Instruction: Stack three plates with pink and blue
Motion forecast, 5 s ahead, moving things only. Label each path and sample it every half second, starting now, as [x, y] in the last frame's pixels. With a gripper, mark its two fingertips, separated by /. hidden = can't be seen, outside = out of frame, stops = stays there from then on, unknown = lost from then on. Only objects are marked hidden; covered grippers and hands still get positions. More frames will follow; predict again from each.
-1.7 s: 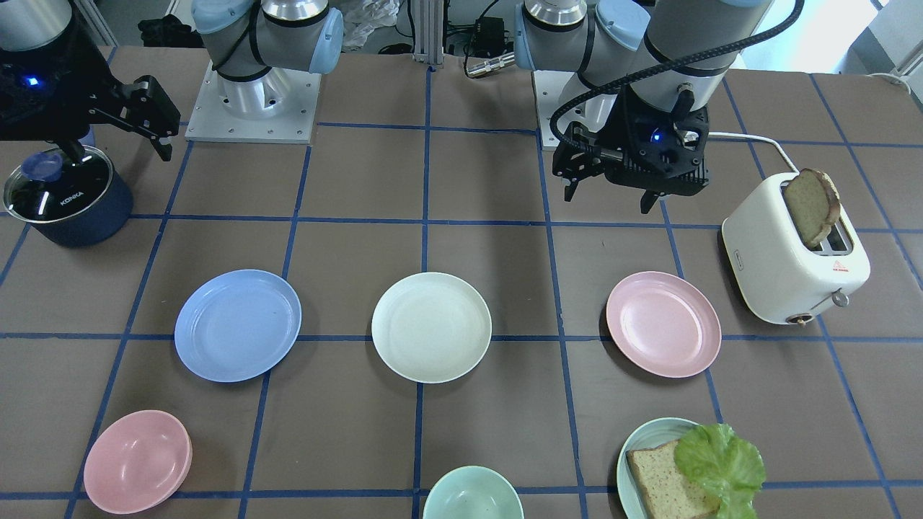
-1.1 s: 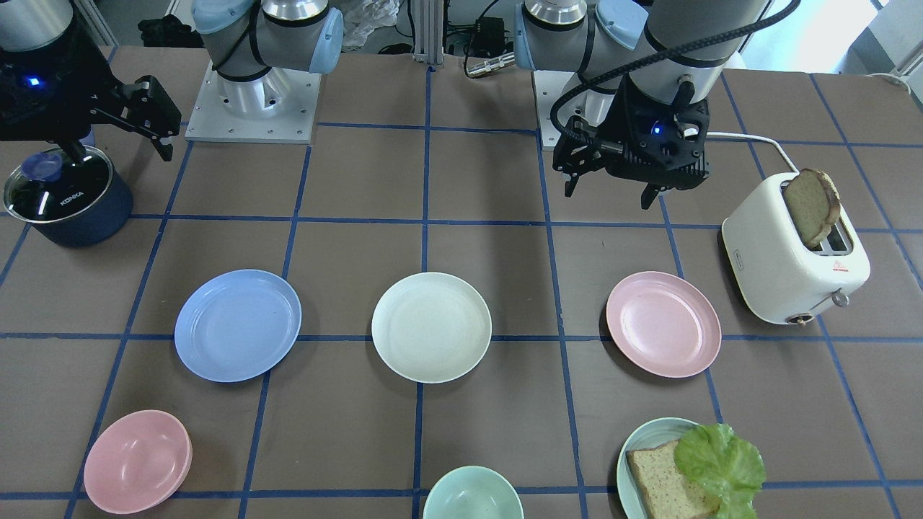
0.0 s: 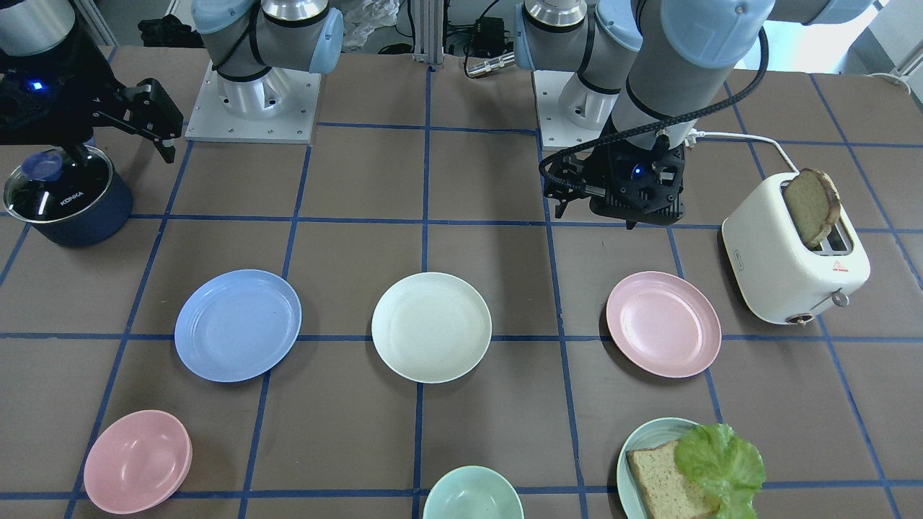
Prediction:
robot's left gripper: [627, 222]/[562, 212] [617, 236]/[557, 227] [627, 233]/[569, 227] [630, 235]/[573, 230] [631, 255]/[578, 253] [625, 270]/[574, 269] [619, 284]/[572, 284] [622, 291]/[579, 291] [623, 295]/[584, 296] [620, 301]/[587, 302] [608, 305]/[600, 305]

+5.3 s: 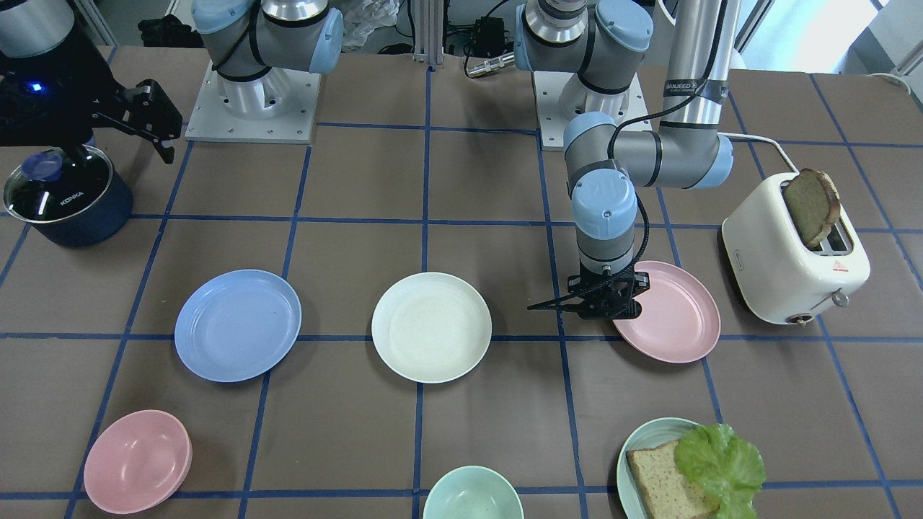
pink plate: [665, 311] [657, 317] [649, 324] [641, 330] [590, 323] [535, 316] [479, 309] [453, 311] [435, 315] [431, 319] [425, 322]
robot's left gripper: [610, 305]/[607, 305] [617, 307]/[615, 307] [613, 310]/[611, 310] [579, 314]/[576, 314] [518, 300]/[516, 300] [469, 285]/[467, 285] [434, 276]/[432, 275] [414, 273]/[413, 272] [403, 279]/[402, 278] [400, 282]/[399, 281] [390, 285]/[387, 283]
robot's right gripper: [168, 158]/[87, 160] [168, 158]/[87, 160] [168, 158]/[87, 160] [168, 157]/[87, 160] [167, 157]/[87, 160] [167, 157]/[87, 160] [167, 157]/[87, 159] [167, 157]/[86, 159] [166, 157]/[85, 160] [150, 164]/[69, 166] [130, 194]/[53, 197]

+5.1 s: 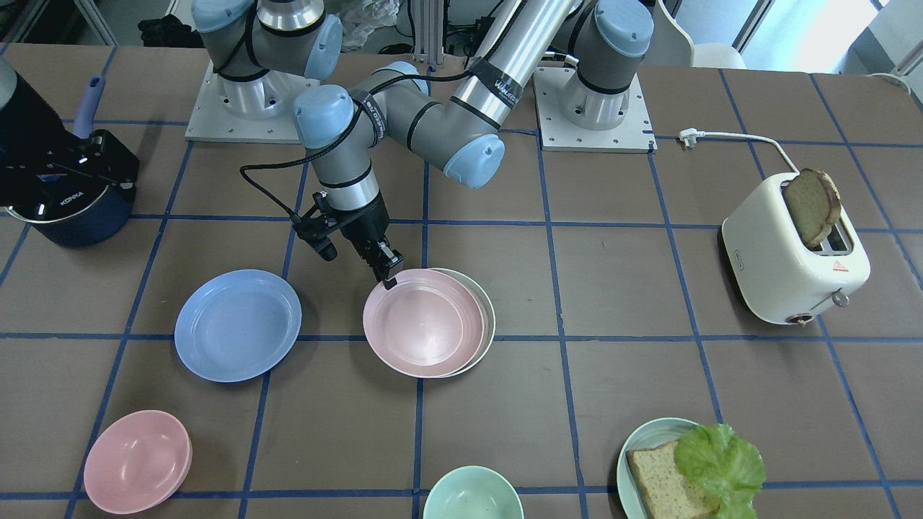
blue plate: [238, 324] [238, 324] [238, 324] [238, 324] [238, 325] [236, 331] [267, 327] [315, 318] [356, 313] [385, 315] [414, 316]
robot's left gripper: [390, 287]/[386, 283] [399, 285]/[381, 270] [418, 276]/[389, 255] [463, 262]/[421, 239] [521, 248]/[469, 223] [590, 227]/[527, 204] [654, 197]/[584, 179] [679, 168]/[611, 151] [686, 154]/[617, 143] stops
robot's right gripper: [131, 198]/[54, 201] [149, 235]/[77, 240] [171, 293]/[107, 299] [190, 314]/[133, 319] [199, 328]/[151, 332] [183, 335]/[175, 335] [178, 334]/[175, 335] [220, 326]/[217, 326] [326, 303]/[324, 303] [373, 305]/[371, 305] [383, 305]/[352, 306]

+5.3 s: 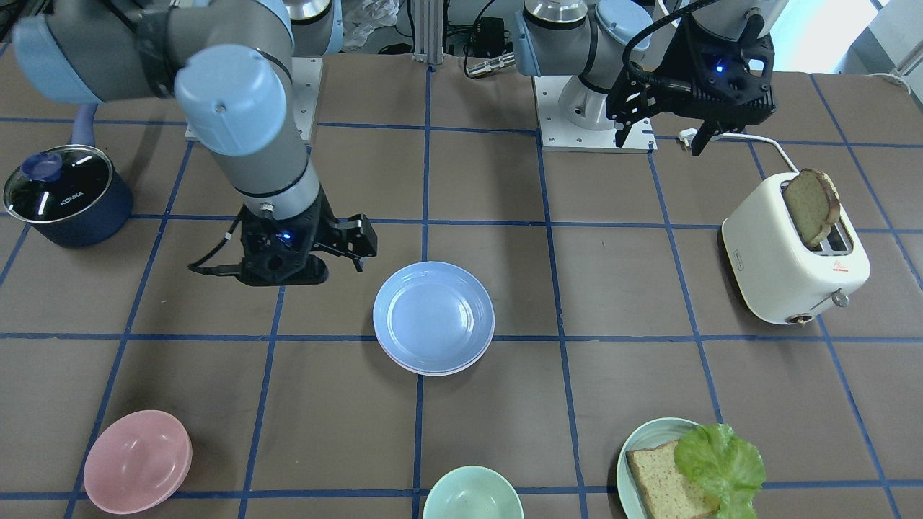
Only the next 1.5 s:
robot's right gripper: [359, 267]/[298, 270] [260, 191]/[186, 192] [246, 168]/[169, 169] [247, 167]/[170, 169]

